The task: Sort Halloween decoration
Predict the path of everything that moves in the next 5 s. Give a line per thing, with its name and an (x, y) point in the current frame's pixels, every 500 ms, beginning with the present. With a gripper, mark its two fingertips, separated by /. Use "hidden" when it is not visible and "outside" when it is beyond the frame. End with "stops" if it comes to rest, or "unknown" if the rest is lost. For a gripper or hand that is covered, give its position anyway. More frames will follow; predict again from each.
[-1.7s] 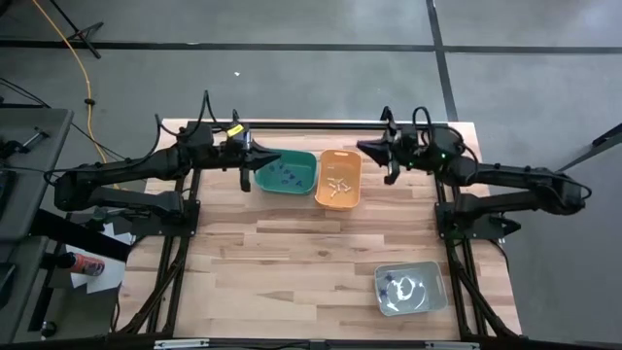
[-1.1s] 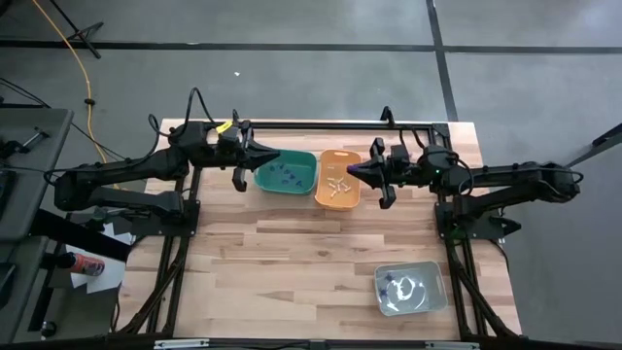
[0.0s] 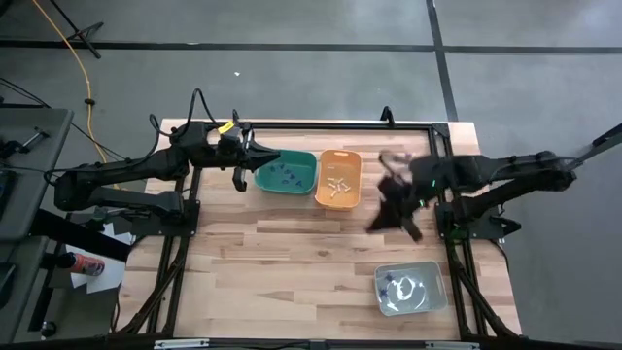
purple toy spider: (368, 230) hidden hidden hidden hidden (397, 289) stops
robot's right gripper: (367, 228)/(367, 228) (412, 311)/(412, 311) (401, 301)/(401, 301) (399, 292)/(399, 292) (397, 292)/(402, 291) (385, 274)/(388, 273) (345, 177)/(346, 173) (337, 152)/(337, 146) (338, 151)/(338, 145) (337, 154)/(338, 147) (337, 153)/(337, 153)

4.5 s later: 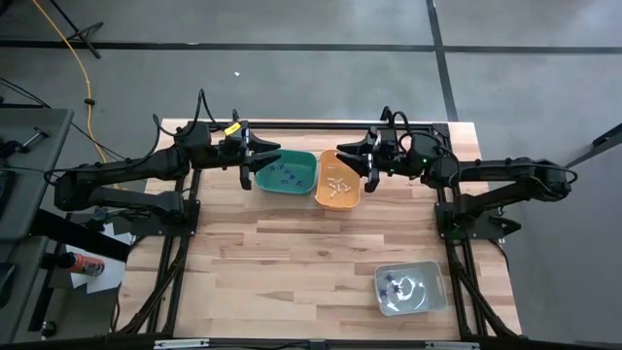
robot's left gripper: (280, 147)/(281, 155) (280, 146)/(281, 154) (280, 146)/(281, 154) (263, 138)/(268, 143) (222, 151)/(229, 153) (223, 154)/(231, 155) (228, 153)/(235, 154) (229, 154)/(234, 155) (226, 148)/(226, 148) (220, 150)/(222, 151) (215, 156)/(221, 158)
robot's right gripper: (337, 154)/(338, 147) (337, 153)/(337, 153) (336, 158)/(336, 158) (335, 155)/(335, 155) (331, 162)/(331, 162) (327, 167)/(327, 167) (327, 168)/(327, 168) (327, 168)/(327, 168) (327, 169)/(327, 169) stops

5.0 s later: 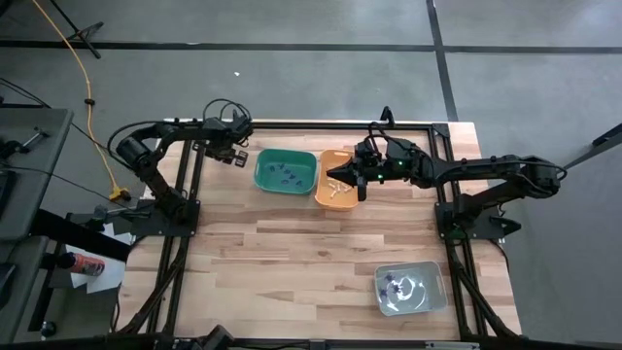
purple toy spider: (217, 158) (217, 158) hidden (259, 150) (272, 163) (285, 169) (292, 175) (295, 177) (297, 178) (298, 177) (330, 213)
robot's left gripper: (215, 156)/(221, 158) (218, 156)/(219, 157) (231, 144)/(231, 144) (253, 140)/(253, 140) (271, 168)/(271, 168) (275, 167)/(275, 167) (288, 178)/(288, 178) (293, 180)/(293, 180) (294, 176)/(294, 176) (294, 175)/(294, 175) (266, 152)/(267, 156)
robot's right gripper: (327, 173)/(327, 173) (327, 177)/(327, 177) (325, 177)/(325, 177) (327, 165)/(327, 165) (329, 166)/(329, 166) (325, 165)/(325, 165) (305, 178)/(304, 170) (298, 181)/(298, 172) (299, 183)/(298, 174) (299, 178)/(299, 178) (337, 171)/(337, 171)

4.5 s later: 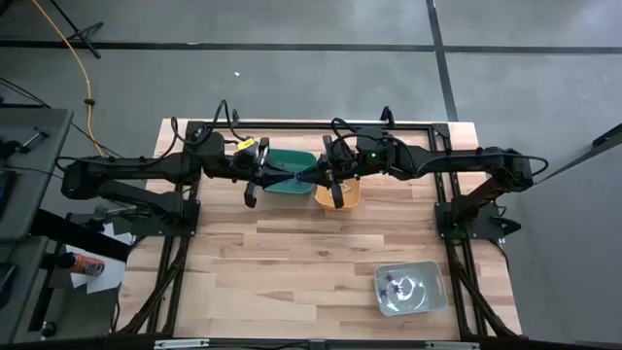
purple toy spider: (298, 177) (330, 213) (362, 250) (394, 286) hidden hidden hidden hidden (407, 287) stops
robot's left gripper: (294, 175)/(294, 175) (266, 152)/(267, 156) (261, 143)/(263, 149) (261, 141)/(264, 147) (261, 141)/(264, 147) (261, 141)/(264, 147) (261, 141)/(264, 147) (263, 145)/(265, 149) (278, 159)/(277, 164) (287, 156)/(288, 163) (287, 155)/(288, 162)
robot's right gripper: (299, 178)/(299, 178) (337, 171)/(337, 171) (371, 201)/(371, 201) (407, 284)/(407, 284) (416, 288)/(416, 288) (408, 286)/(409, 286) (407, 289)/(415, 287) (379, 238)/(383, 237) (336, 177)/(336, 171) (326, 174)/(326, 165) (326, 173)/(326, 164)

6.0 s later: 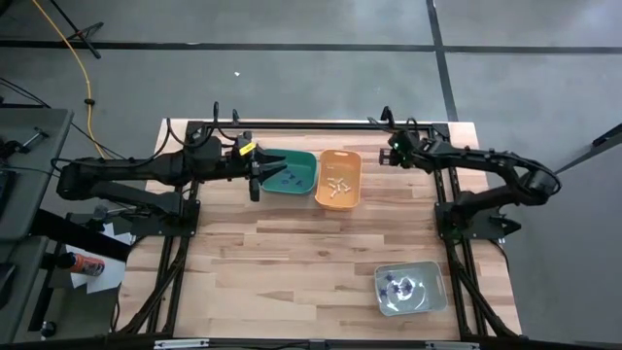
purple toy spider: hidden hidden hidden hidden (339, 151) (315, 163) (311, 168) (327, 198) (385, 284) hidden hidden
robot's right gripper: (392, 158)/(400, 159) (390, 158)/(398, 159) (392, 161)/(393, 161) (381, 146)/(381, 146) (337, 157)/(337, 157) (311, 164)/(311, 164) (310, 166)/(310, 166) (320, 189)/(320, 189) (390, 293)/(390, 293) (407, 290)/(407, 290) (413, 277)/(413, 277)

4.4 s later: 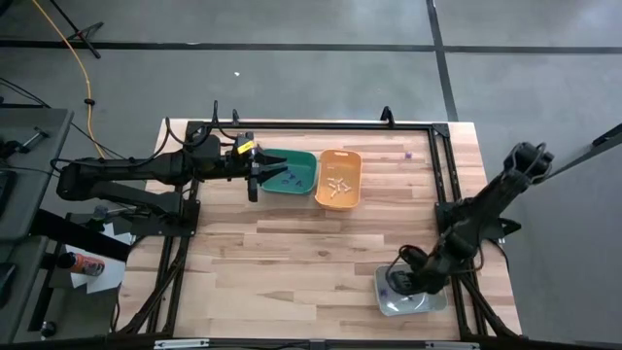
robot's right gripper: (404, 293)/(404, 293) (413, 277)/(413, 277) (410, 280)/(416, 279) (356, 232)/(359, 228) (329, 181)/(329, 174) (325, 174)/(326, 167) (325, 174)/(326, 164) (325, 171)/(327, 163) (381, 140)/(391, 139) (400, 151)/(410, 153) (401, 159)/(409, 160)

